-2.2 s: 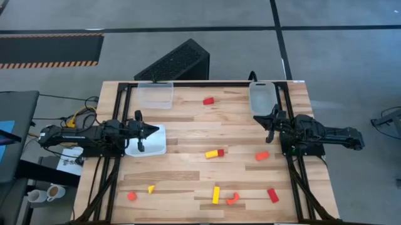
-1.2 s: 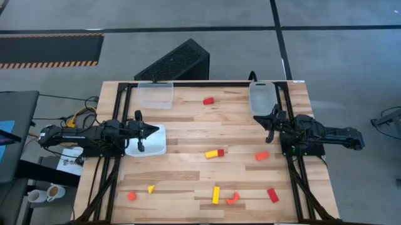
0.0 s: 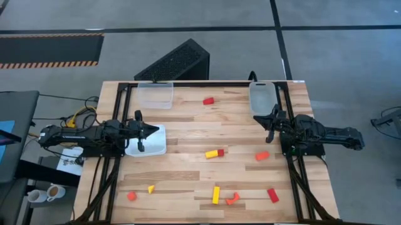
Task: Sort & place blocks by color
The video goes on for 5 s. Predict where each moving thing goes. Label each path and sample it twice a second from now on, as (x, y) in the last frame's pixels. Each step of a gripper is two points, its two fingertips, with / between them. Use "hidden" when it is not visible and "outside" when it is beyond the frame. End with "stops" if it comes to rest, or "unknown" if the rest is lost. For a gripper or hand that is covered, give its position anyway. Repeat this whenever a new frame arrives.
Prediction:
short yellow block: (212, 154) (212, 154) (212, 154) (212, 154) (212, 154) (212, 154) (212, 154) (212, 154) (212, 154) (203, 147) (180, 138)
robot's left gripper: (159, 129)/(159, 129) (159, 129)/(159, 129) (158, 125)/(158, 125) (156, 121)/(156, 121) (162, 113)/(164, 119) (178, 117)/(180, 126) (193, 128)/(195, 138) (208, 145)/(209, 159) (211, 149)/(212, 161) (205, 148)/(205, 152) (171, 135)/(173, 138)

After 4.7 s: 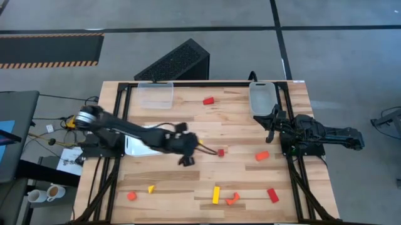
short yellow block: (197, 143) (168, 135) (150, 131) (149, 131) (150, 131) (150, 131) (150, 131) (150, 131) (150, 131) hidden hidden
robot's left gripper: (194, 140)/(195, 144) (160, 133)/(163, 136) (148, 130)/(151, 133) (149, 131)/(151, 133) (149, 130)/(155, 135) (149, 129)/(155, 136) (149, 129)/(155, 135) (149, 128)/(155, 135) (152, 126)/(158, 133) (162, 119)/(168, 127) (168, 118)/(173, 127)

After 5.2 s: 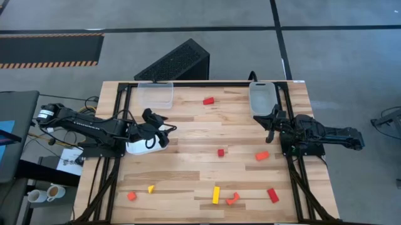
robot's left gripper: (168, 119)/(174, 128) (169, 119)/(174, 128) (169, 119)/(174, 128) (169, 119)/(174, 128) (174, 121)/(178, 130) (178, 122)/(182, 133) (179, 121)/(182, 132) (178, 116)/(182, 127) (178, 116)/(182, 127) (177, 114)/(182, 124) (178, 113)/(182, 124)

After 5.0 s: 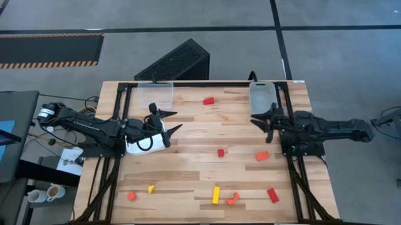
small red cube: (221, 153) (221, 153) (221, 153) (221, 153) (221, 153) (221, 153) (221, 153) (221, 153) (221, 153) (231, 126) (255, 104)
robot's left gripper: (178, 113)/(182, 124) (178, 113)/(182, 124) (178, 113)/(182, 124) (179, 115)/(183, 126) (179, 116)/(183, 127) (184, 115)/(188, 126) stops
robot's right gripper: (250, 121)/(251, 117) (241, 130)/(243, 124) (236, 140)/(238, 134) (234, 141)/(236, 135) (229, 146)/(231, 137) (225, 145)/(227, 135) (224, 149)/(225, 139) (222, 157)/(222, 147) (221, 157)/(221, 148) (225, 132)/(226, 129) (261, 104)/(265, 102)

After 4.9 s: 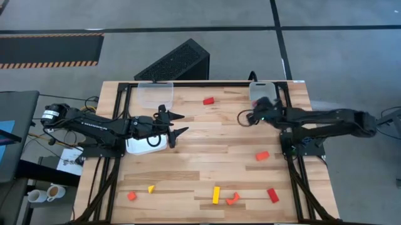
robot's left gripper: (185, 117)/(188, 127) (184, 116)/(188, 126) (184, 116)/(188, 126) (184, 119)/(188, 129) (162, 142)/(166, 151) (146, 162)/(149, 170) (147, 178)/(149, 188) (143, 175)/(147, 189) (135, 184)/(140, 197) (130, 187)/(135, 201) (127, 189)/(132, 201)
robot's right gripper: (255, 105)/(260, 103) (259, 103)/(268, 100) (236, 112)/(242, 104) (221, 135)/(225, 124) (218, 138)/(221, 127) (219, 139)/(222, 128) (227, 147)/(228, 134) stops

